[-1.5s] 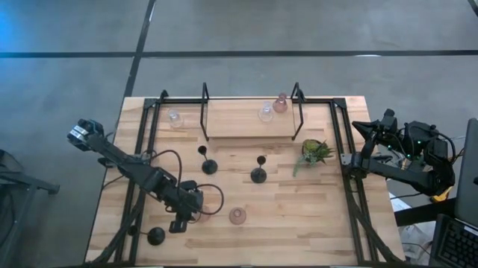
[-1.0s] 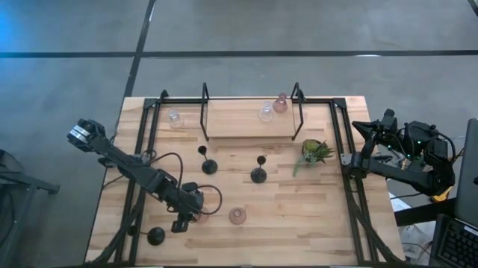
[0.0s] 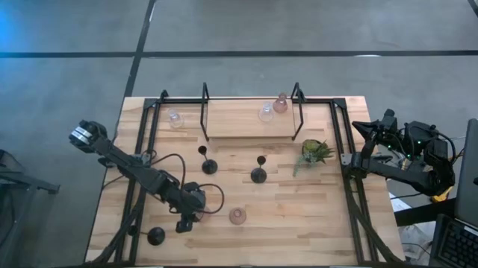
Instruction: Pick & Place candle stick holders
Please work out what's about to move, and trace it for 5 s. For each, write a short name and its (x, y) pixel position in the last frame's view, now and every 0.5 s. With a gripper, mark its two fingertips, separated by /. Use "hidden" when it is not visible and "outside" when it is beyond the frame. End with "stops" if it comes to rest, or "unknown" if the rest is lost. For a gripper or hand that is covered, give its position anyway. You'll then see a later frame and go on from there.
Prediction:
pink glass candle holder: (198, 213) hidden hidden hidden (194, 186) (207, 144) (224, 112) (225, 105) (221, 103) stops
robot's left gripper: (202, 214)/(201, 222) (197, 207)/(197, 215) (195, 201)/(196, 205) (195, 200)/(195, 202) (189, 184)/(189, 185) (195, 129)/(195, 130) (218, 103)/(218, 104) (221, 96)/(221, 96) (216, 94)/(217, 94) stops

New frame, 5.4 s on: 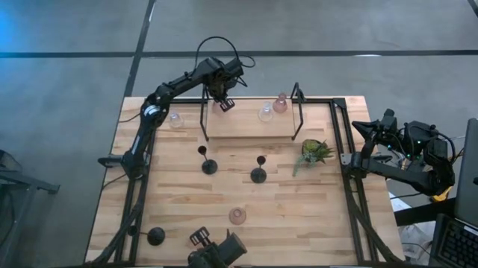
robot's left gripper: (219, 96)/(219, 97) (221, 97)/(222, 98) (221, 97)/(222, 99) (220, 97)/(221, 100) (219, 93)/(222, 97) (208, 84)/(212, 89) (180, 98)/(185, 102) (174, 111)/(179, 115) (175, 110)/(179, 113) (175, 109)/(180, 111) (176, 115)/(180, 116)

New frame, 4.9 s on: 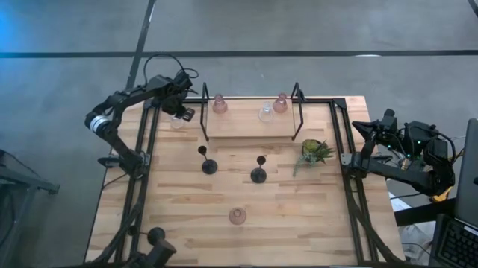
clear glass candle holder: (176, 119) (175, 107) (173, 96) (182, 92) (205, 100) (228, 108) (237, 110) stops
robot's left gripper: (176, 114)/(181, 116) (174, 114)/(175, 115) (166, 96)/(168, 96) (185, 82)/(186, 83) (219, 99)/(220, 100) (233, 109)/(233, 110) (236, 106)/(236, 108) (235, 105)/(236, 106) (235, 106)/(235, 108) (237, 108)/(237, 109) (239, 108)/(240, 110)

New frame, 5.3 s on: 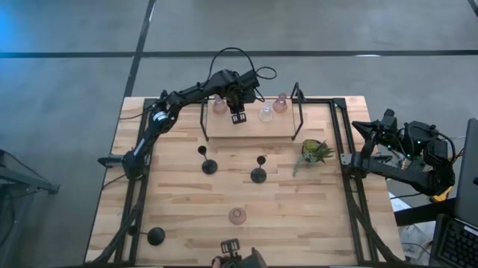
robot's left gripper: (239, 107)/(239, 109) (238, 105)/(239, 107) (238, 102)/(239, 107) (235, 99)/(237, 104) (233, 99)/(234, 105) (226, 139)/(225, 146) (233, 182)/(232, 188) (238, 200)/(237, 205) (239, 206)/(238, 211) (242, 208)/(241, 213) (242, 211)/(242, 213)

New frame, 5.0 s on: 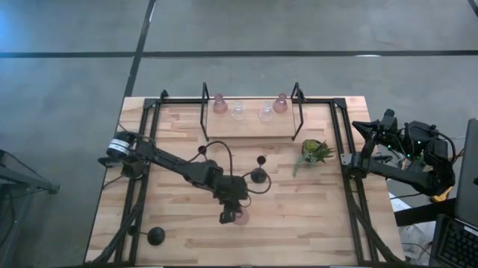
pink glass candle holder: (240, 216) hidden hidden (242, 116) (247, 108) (251, 104) (250, 114) (251, 124) stops
robot's left gripper: (242, 211)/(242, 213) (239, 204)/(239, 205) (239, 171)/(239, 173) (236, 121)/(236, 122) (249, 97)/(249, 98) (250, 97)/(250, 98) (250, 106)/(250, 107) (251, 117)/(251, 118) stops

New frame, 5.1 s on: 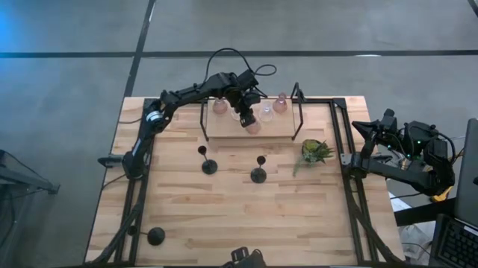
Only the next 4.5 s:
robot's left gripper: (252, 115)/(252, 116) (252, 113)/(253, 114) (253, 112)/(254, 113) (253, 111)/(254, 114) (252, 105)/(253, 108) (234, 82)/(235, 86) (191, 88)/(192, 93) (171, 102)/(172, 107) (162, 126)/(163, 130) (170, 144)/(171, 148)

